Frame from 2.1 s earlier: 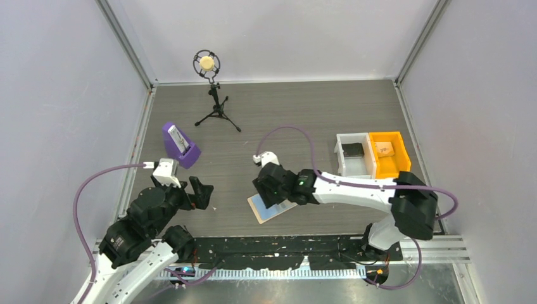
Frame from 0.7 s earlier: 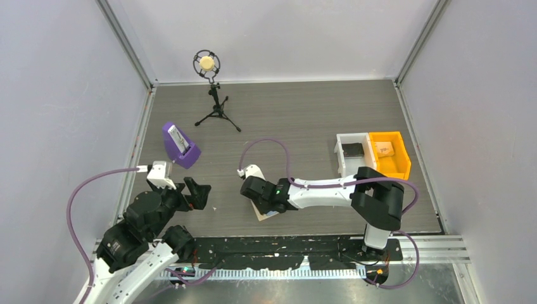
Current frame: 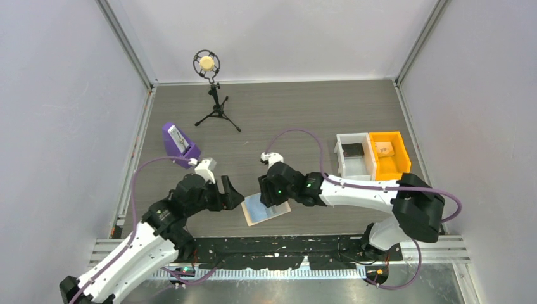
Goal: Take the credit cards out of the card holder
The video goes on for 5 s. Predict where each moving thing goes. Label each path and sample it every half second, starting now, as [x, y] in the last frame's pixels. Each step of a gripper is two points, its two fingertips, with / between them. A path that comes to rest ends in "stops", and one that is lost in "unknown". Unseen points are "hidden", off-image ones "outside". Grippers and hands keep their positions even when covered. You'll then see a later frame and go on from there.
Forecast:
robot's left gripper: [227, 198]/[243, 197] [249, 198]/[256, 198] [252, 205]/[256, 204] [252, 207]/[255, 207] [253, 207]/[255, 207] [249, 208]/[253, 208] [237, 200]/[244, 198] [240, 204]/[246, 203] [248, 207]/[253, 206] stops
robot's right gripper: [261, 201]/[270, 197] [276, 202]/[282, 200] [276, 201]/[283, 199] [275, 202]/[282, 199] [272, 203]/[277, 201] [265, 205]/[269, 203] [251, 213]/[258, 210] [255, 203]/[262, 199] [273, 199]/[283, 195] [275, 202]/[284, 199] [277, 202]/[282, 200]

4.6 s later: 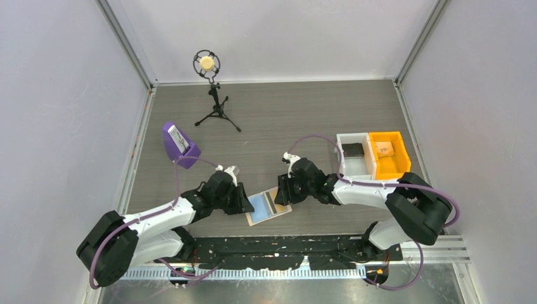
robot's left gripper: [248, 209]/[253, 208] [246, 206]/[253, 205] [251, 197]/[258, 196] [259, 201]/[265, 199] [260, 202]/[266, 201] [260, 202]/[266, 201] [261, 202]/[267, 200] [263, 203]/[264, 202] stops

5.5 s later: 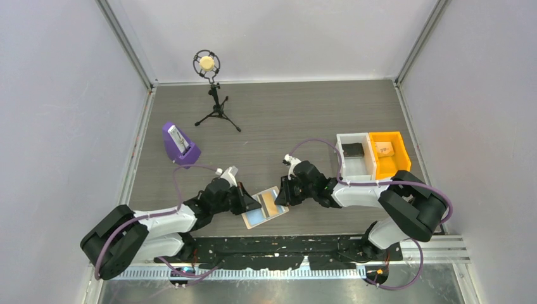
orange credit card: [268, 205] [264, 206] [260, 205] [255, 206] [251, 206] [250, 205] [252, 205] [254, 204] [254, 201] [253, 199] [255, 194]
robot's left gripper: [260, 204]/[260, 204] [256, 205]/[256, 205] [252, 205]/[252, 205] [246, 206]/[246, 206] [243, 208]/[244, 208] [241, 207]/[241, 207] [245, 206]/[245, 206] [248, 205]/[248, 205] [248, 204]/[249, 203] [249, 203]/[249, 203] [242, 191]/[247, 189]
robot's right gripper: [276, 203]/[278, 202] [276, 203]/[278, 202] [277, 195]/[280, 194] [269, 201]/[273, 197] [269, 200]/[273, 197] [275, 192]/[279, 191] [269, 194]/[275, 188] [255, 207]/[261, 195] [253, 219]/[260, 205] [258, 208]/[259, 207] [263, 202]/[264, 202]

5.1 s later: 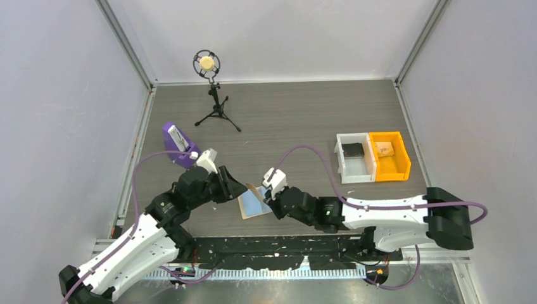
orange credit card: [256, 193] [262, 197] [261, 206] [261, 215] [270, 190] [272, 173] [276, 167] [279, 161] [310, 147] [350, 137] [376, 134]
robot's left gripper: [240, 189]/[246, 187] [240, 188]/[251, 193] [250, 196]/[258, 203] [257, 203]/[257, 203] [262, 181]/[263, 181] [259, 163]/[259, 163] [262, 161]/[262, 161] [259, 166]/[263, 164] [251, 177]/[267, 175] [236, 188]/[256, 195] [224, 194]/[243, 206]
robot's right gripper: [265, 199]/[265, 199] [274, 204]/[274, 204] [274, 217]/[274, 217] [275, 215]/[276, 212] [278, 184]/[287, 179] [286, 170]/[297, 169] [282, 165]/[287, 164] [290, 158]/[290, 158] [318, 143]/[318, 143] [354, 134]/[355, 134] [388, 128]/[388, 128]

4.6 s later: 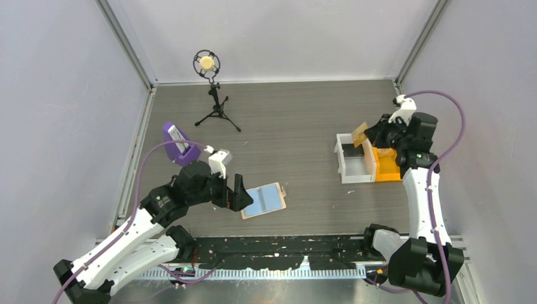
orange credit card: [360, 134] [381, 134] [384, 136] [384, 139] [383, 142] [383, 144] [384, 147] stops
robot's left gripper: [233, 192]/[253, 200] [222, 193]/[241, 205] [215, 191]/[236, 202] [209, 188]/[231, 198] [206, 188]/[229, 197] [207, 188]/[230, 197] [209, 190]/[232, 197] [194, 183]/[220, 191] [216, 191]/[232, 194] [246, 197]/[246, 197] [246, 205]/[247, 205]
robot's right gripper: [365, 131]/[366, 131] [389, 130]/[389, 130] [390, 136]/[390, 136] [388, 136]/[388, 136] [384, 139]/[385, 139] [384, 141]/[390, 143] [392, 132]/[400, 136] [358, 133]/[366, 135] [300, 190]/[310, 189] [275, 203]/[286, 201] [272, 198]/[282, 196]

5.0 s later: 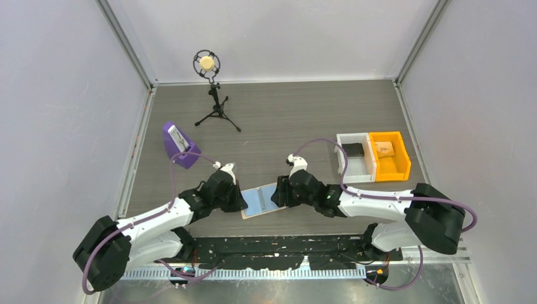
robot's right gripper: [272, 198]/[282, 196] [269, 199]/[280, 197] [268, 199]/[276, 197] [260, 200]/[265, 198] [252, 205]/[258, 203] [256, 198]/[265, 195] [268, 194]/[277, 191] [269, 198]/[279, 195] [266, 198]/[275, 196] [264, 200]/[272, 198] [271, 199]/[280, 196]

